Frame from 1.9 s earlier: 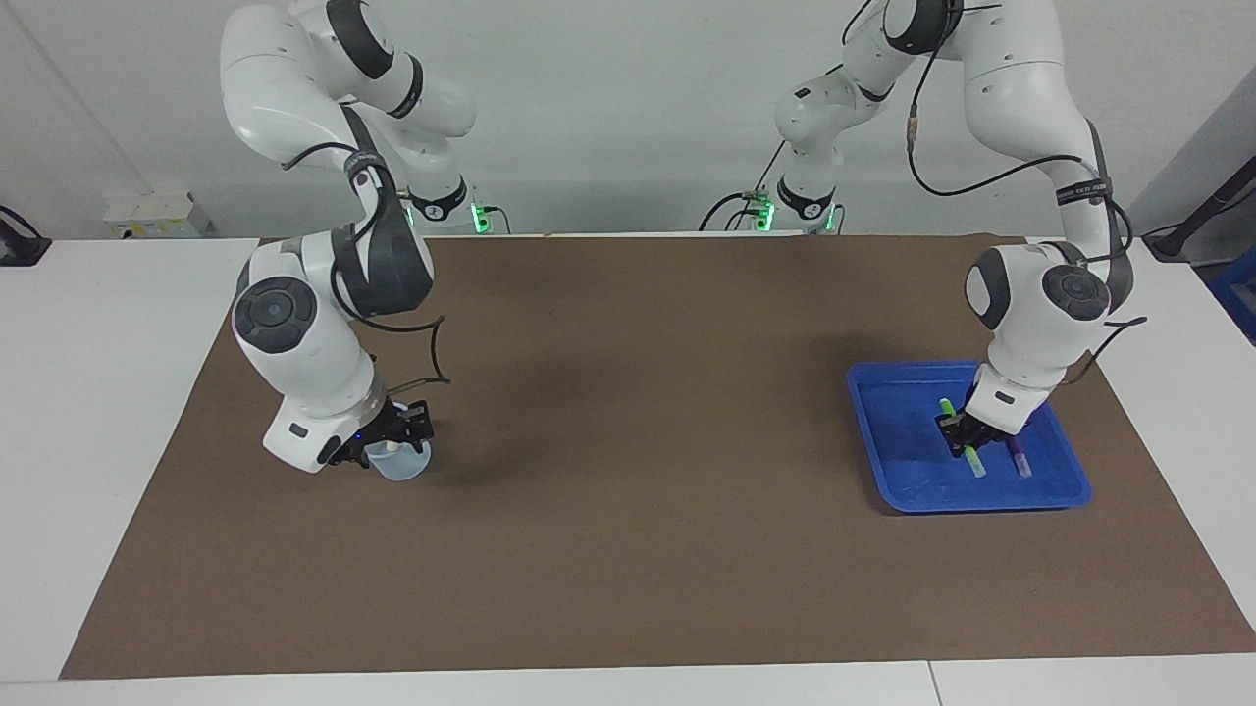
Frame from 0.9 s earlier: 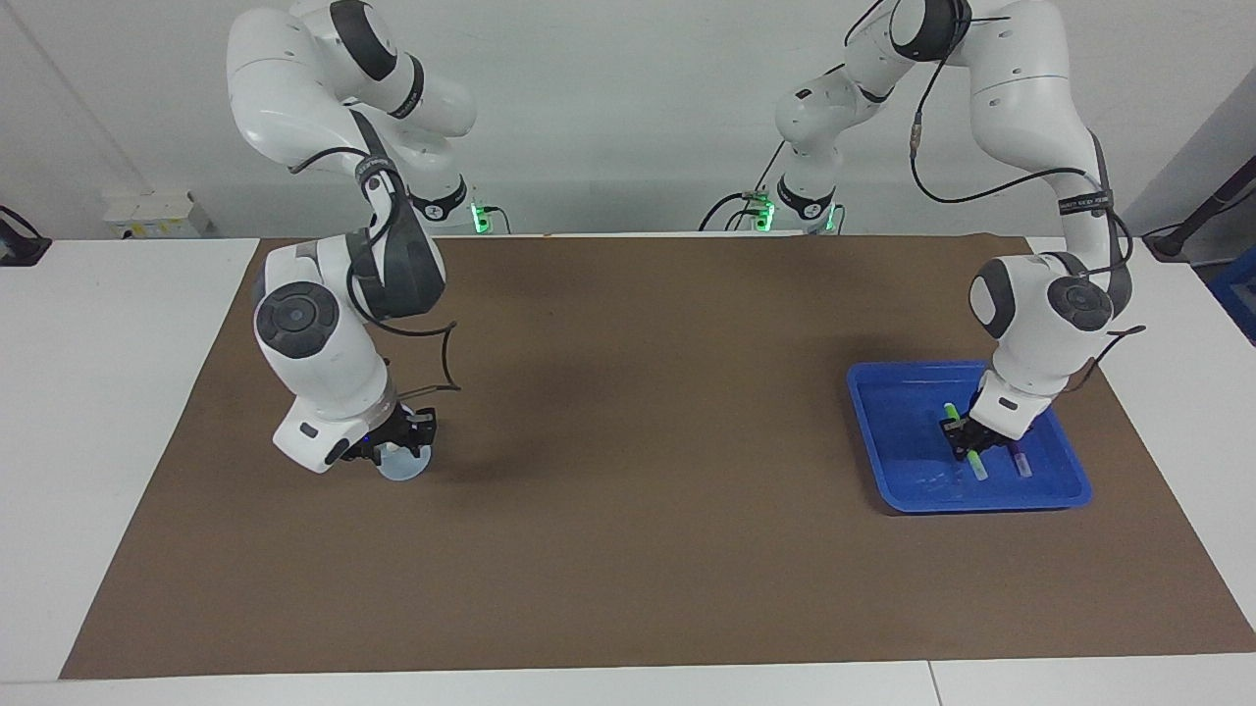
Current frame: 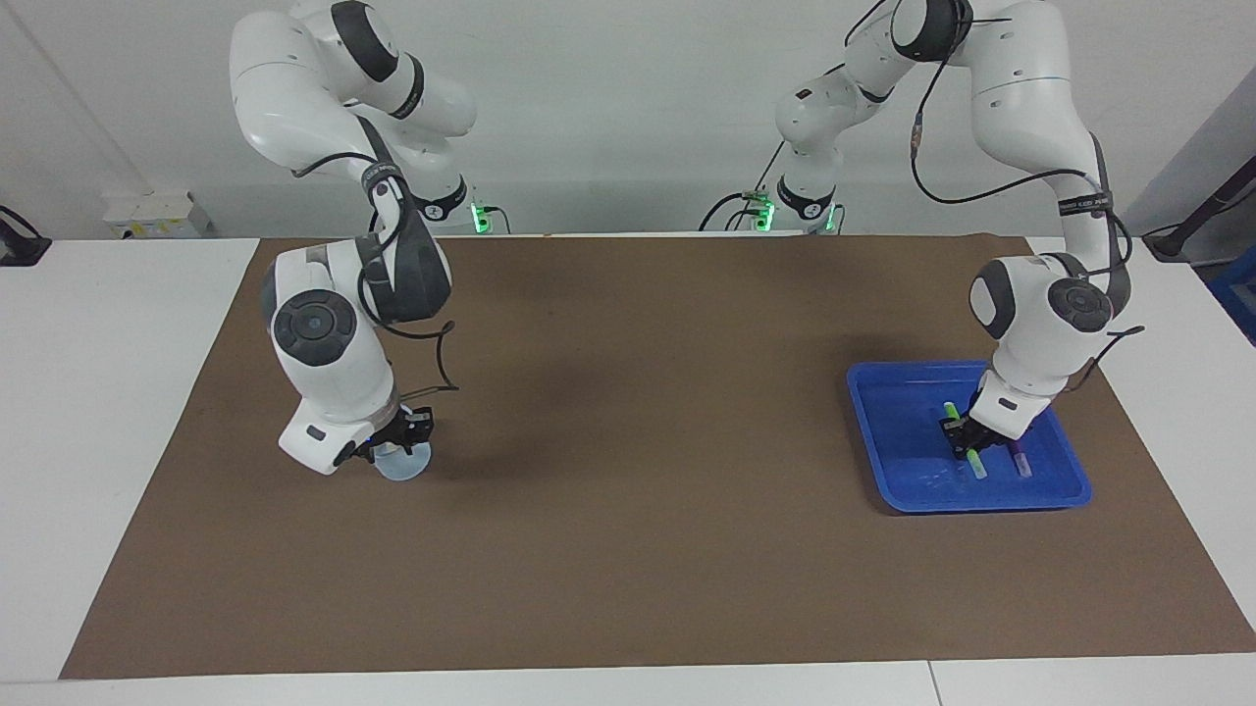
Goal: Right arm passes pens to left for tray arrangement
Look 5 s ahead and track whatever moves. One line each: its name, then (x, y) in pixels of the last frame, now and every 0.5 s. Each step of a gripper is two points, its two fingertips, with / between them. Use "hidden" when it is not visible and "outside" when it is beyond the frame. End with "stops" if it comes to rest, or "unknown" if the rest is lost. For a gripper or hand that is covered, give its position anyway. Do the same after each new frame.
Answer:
yellow pen: hidden hidden hidden hidden hidden (332, 390) (343, 384) (436, 373) (560, 362) (649, 349) (687, 333)
robot's left gripper: (961, 457)/(971, 456) (958, 458)/(974, 456) (957, 458)/(976, 456) (955, 459)/(982, 456) (957, 459)/(985, 456) (958, 455)/(993, 451) (930, 429)/(974, 422) (879, 390)/(916, 375) (824, 371)/(849, 345) (776, 358)/(792, 323) (752, 358)/(758, 315)
robot's right gripper: (373, 458)/(407, 451) (378, 457)/(404, 451) (382, 456)/(405, 451) (388, 454)/(400, 452) (374, 448)/(387, 446) (350, 427)/(364, 425) (334, 387)/(349, 386) (423, 373)/(436, 374) (542, 354)/(552, 357) (620, 336)/(628, 341) (651, 319)/(656, 326)

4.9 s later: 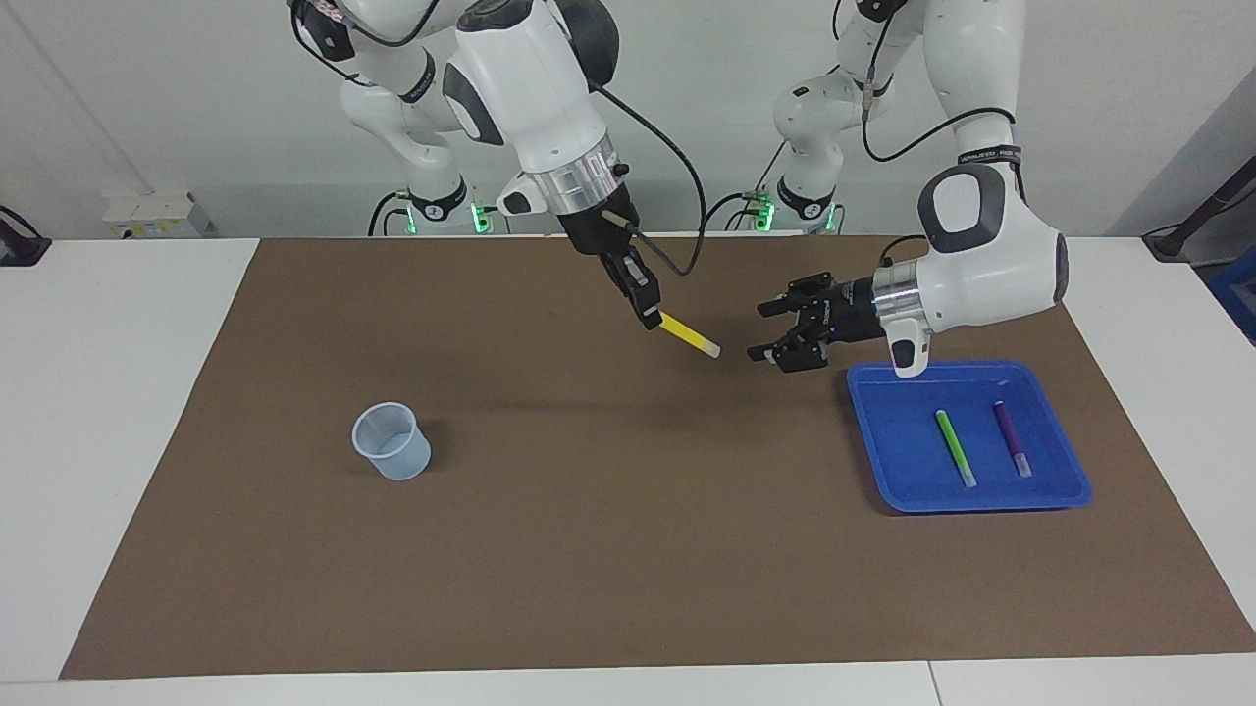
yellow pen: (685, 333) (697, 331) (706, 329) (706, 329) (706, 329) (706, 331) (707, 331) (709, 332) (738, 336) (793, 344) (839, 351)
robot's left gripper: (754, 356)/(762, 316) (753, 360)/(752, 315) (717, 357)/(711, 309) (719, 360)/(716, 325) (708, 358)/(707, 323) (699, 344)/(699, 333) (699, 343)/(699, 333) (711, 349)/(712, 339) (747, 355)/(751, 348) (803, 365)/(809, 361) (844, 367)/(852, 365)
robot's right gripper: (649, 320)/(655, 326) (658, 314)/(663, 321) (664, 313)/(669, 320) (664, 313)/(669, 321) (664, 313)/(669, 320) (665, 312)/(670, 319) (665, 312)/(670, 319) (650, 298)/(671, 330) (596, 290)/(633, 323) (504, 290)/(555, 313) (493, 291)/(550, 307)

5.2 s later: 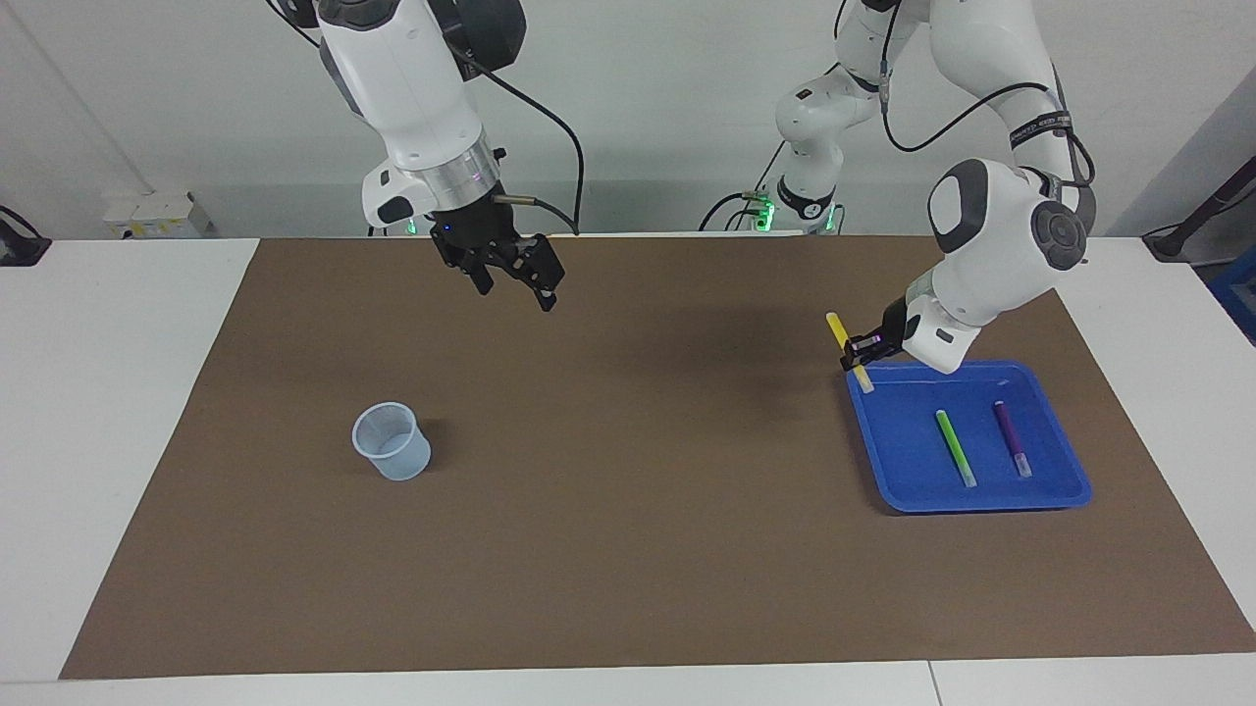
yellow pen: (850, 353) (873, 376) (895, 400) (918, 423) (910, 429) stops
robot's left gripper: (863, 373)/(872, 372) (904, 399)/(913, 398) (921, 423)/(930, 422) (917, 438)/(926, 437) (908, 443)/(917, 442) (906, 443)/(920, 442) (903, 444)/(926, 442) (906, 443)/(951, 439) (923, 427)/(973, 422) (914, 385)/(972, 381) (922, 375)/(980, 369)
robot's right gripper: (471, 296)/(530, 310) (368, 309)/(434, 316) (273, 310)/(347, 312) (258, 297)/(334, 299) (276, 277)/(351, 277) (272, 274)/(347, 275) (308, 273)/(383, 270) (310, 252)/(385, 251) (291, 218)/(367, 218) (291, 217)/(367, 216) (284, 221)/(358, 223)

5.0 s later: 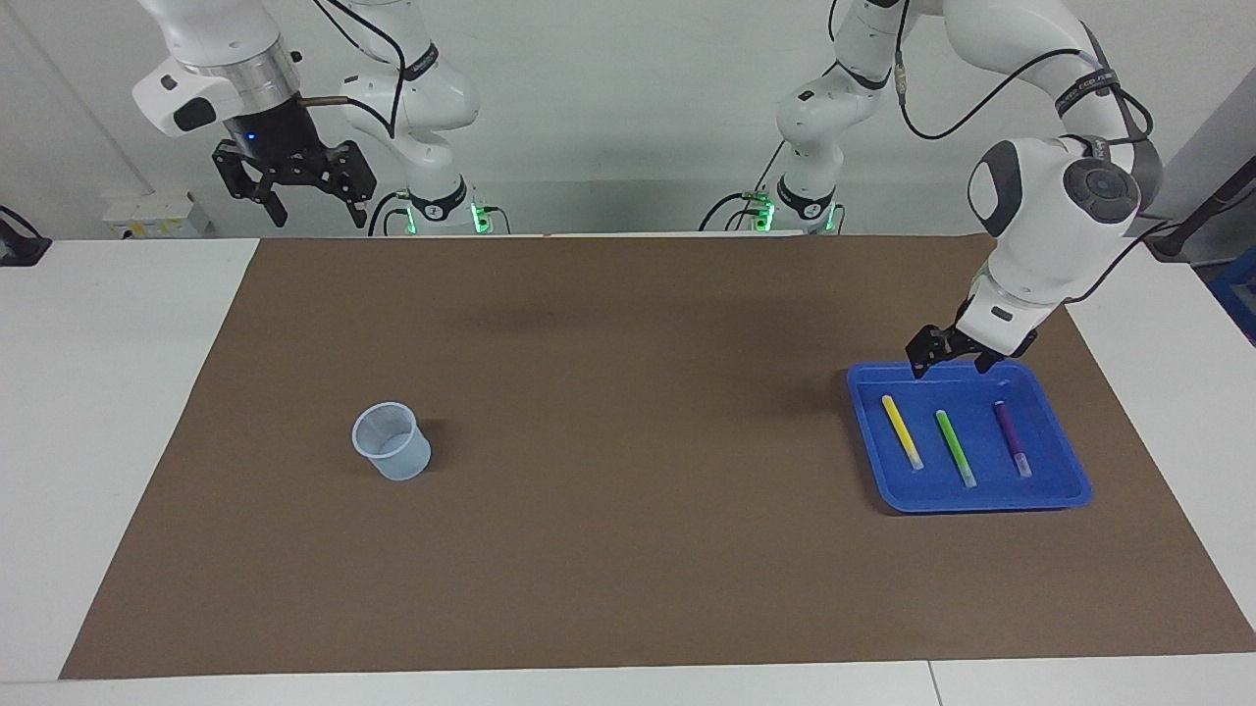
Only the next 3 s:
robot's left gripper: (921, 375)/(980, 369) (948, 375)/(1005, 366) (930, 327)/(997, 319) (953, 315)/(1023, 310) stops

